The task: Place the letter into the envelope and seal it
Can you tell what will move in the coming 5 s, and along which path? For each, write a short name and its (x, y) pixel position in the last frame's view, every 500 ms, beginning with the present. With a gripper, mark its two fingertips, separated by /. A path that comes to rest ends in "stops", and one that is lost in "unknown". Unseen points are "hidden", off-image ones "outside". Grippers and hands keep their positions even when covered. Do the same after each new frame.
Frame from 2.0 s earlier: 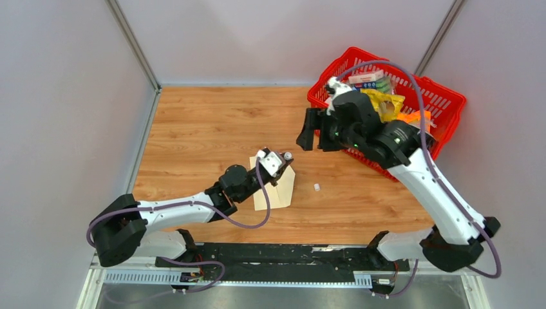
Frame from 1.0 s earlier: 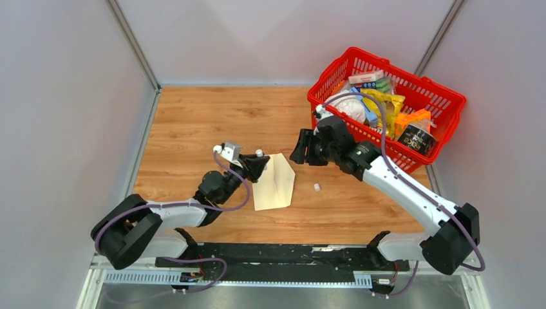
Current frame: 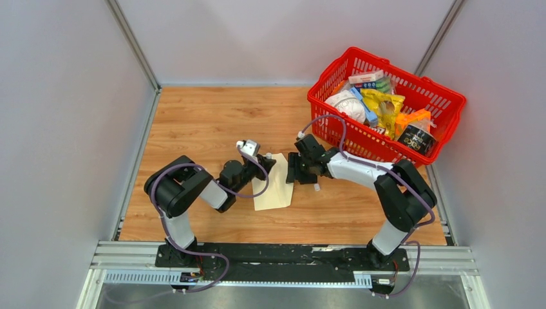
green and white glue stick: (269, 159) (274, 160) (278, 162) (282, 167) (284, 167) (286, 167) (288, 167) stops
robot's left gripper: (273, 158)/(275, 160) (278, 160)/(281, 162) (284, 162)/(286, 165) (287, 168)/(288, 171) (287, 167)/(289, 170) (287, 167)/(289, 171) (287, 167)/(290, 173) (289, 172)/(291, 176) stops
robot's right gripper: (287, 181)/(299, 182) (289, 158)/(302, 159) (282, 157)/(295, 157) (277, 159)/(288, 159) (278, 165)/(286, 164) (282, 165)/(286, 164) (288, 163)/(292, 163) (289, 163)/(293, 163) (286, 164)/(294, 164) (285, 168)/(293, 167) (287, 171)/(291, 170)

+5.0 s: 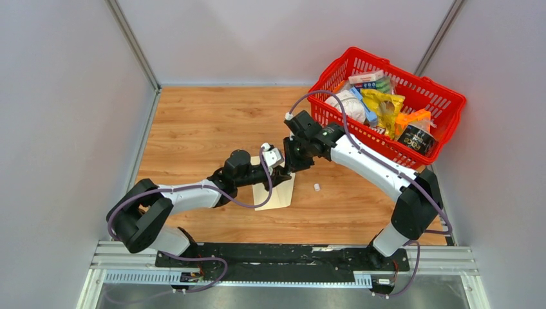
green and white glue stick: (289, 171) (295, 161) (294, 160) (281, 167) (274, 173) (272, 174) (274, 170) (278, 166) (272, 172) (270, 177) (267, 177)
robot's left gripper: (290, 173)/(291, 176) (281, 165)/(289, 177) (255, 177)/(266, 178) (259, 190)/(266, 191) (261, 198)/(261, 198) (252, 195)/(252, 195) (248, 195)/(254, 196) (262, 198)/(263, 198) (259, 199)/(259, 199) (252, 198)/(252, 198) (249, 198)/(249, 198)
robot's right gripper: (286, 171)/(291, 170) (294, 160)/(299, 159) (293, 158)/(298, 157) (278, 168)/(283, 168) (272, 175)/(276, 174) (269, 174)/(274, 173) (271, 174)/(275, 173) (277, 164)/(282, 164) (270, 173)/(274, 172) (268, 178)/(273, 178) (266, 176)/(270, 176)

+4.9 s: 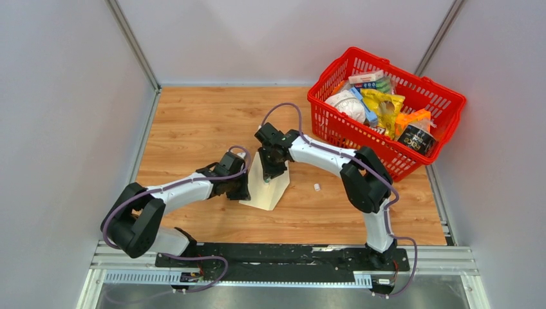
robot's right gripper: (266, 177)/(270, 177) (263, 177)/(267, 177) (264, 177)/(268, 176) (260, 179)/(264, 177) (260, 180)/(264, 178) (263, 173)/(267, 172) (258, 180)/(262, 179) (258, 181)/(262, 179) (259, 177)/(263, 176) (254, 182)/(258, 181) (255, 186)/(260, 185)

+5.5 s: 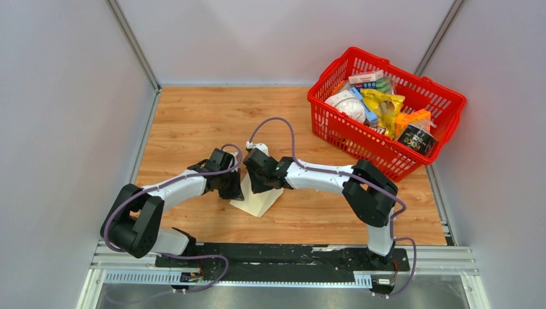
robot's right gripper: (254, 189)/(258, 188) (260, 182)/(264, 181) (260, 180)/(264, 179) (256, 188)/(260, 187) (256, 190)/(260, 188) (260, 181)/(264, 179) (263, 177)/(267, 176) (257, 184)/(261, 183) (256, 186)/(260, 184) (262, 177)/(266, 176) (266, 176)/(270, 174)

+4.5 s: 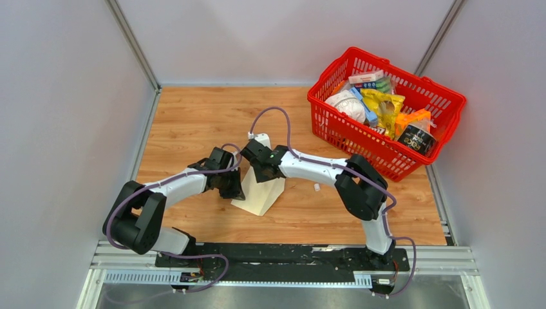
cream envelope: (259, 187) (260, 186) (261, 186) (261, 186) (260, 186) (257, 185) (253, 184) (252, 184) (250, 182) stops
green and white glue stick: hidden hidden (293, 179) (292, 186) (291, 197) (282, 190) (271, 185) (269, 181) (267, 178) stops
robot's left gripper: (244, 198)/(244, 198) (245, 198)/(245, 198) (246, 191)/(246, 191) (250, 179)/(250, 179) (249, 181)/(249, 181) (249, 181)/(249, 181) (249, 183)/(249, 183) (249, 183)/(249, 183) (250, 183)/(250, 183) (256, 179)/(256, 179) (260, 177)/(260, 177)
robot's right gripper: (262, 177)/(267, 176) (267, 175)/(271, 174) (289, 163)/(294, 162) (293, 192)/(297, 192) (288, 195)/(292, 194) (281, 189)/(285, 188) (269, 183)/(273, 182) (267, 180)/(271, 179) (265, 176)/(269, 175) stops

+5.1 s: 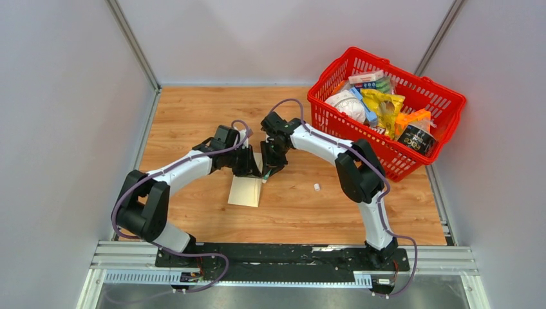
cream envelope: (246, 180) (246, 180) (246, 180) (241, 179) (233, 178) (228, 178) (228, 178) (228, 178) (232, 176) (241, 175) (245, 175)
green and white glue stick: (266, 177) (267, 177) (268, 177) (265, 176) (260, 175) (261, 173) (264, 169) (266, 163) (257, 171) (251, 172) (251, 174)
robot's left gripper: (261, 176)/(261, 176) (263, 176)/(263, 176) (259, 176)/(259, 176) (256, 176)/(256, 176) (255, 177)/(256, 177) (249, 183)/(250, 183) (251, 177)/(254, 177) (215, 168)/(215, 168) (222, 175)/(222, 175) (235, 174)/(235, 174) (238, 174)/(238, 174)
robot's right gripper: (264, 175)/(268, 175) (264, 175)/(268, 175) (265, 175)/(269, 175) (263, 173)/(267, 172) (257, 174)/(261, 174) (257, 173)/(261, 172) (272, 164)/(276, 164) (265, 162)/(269, 161) (256, 169)/(260, 169) (249, 170)/(253, 170) (249, 171)/(252, 171)

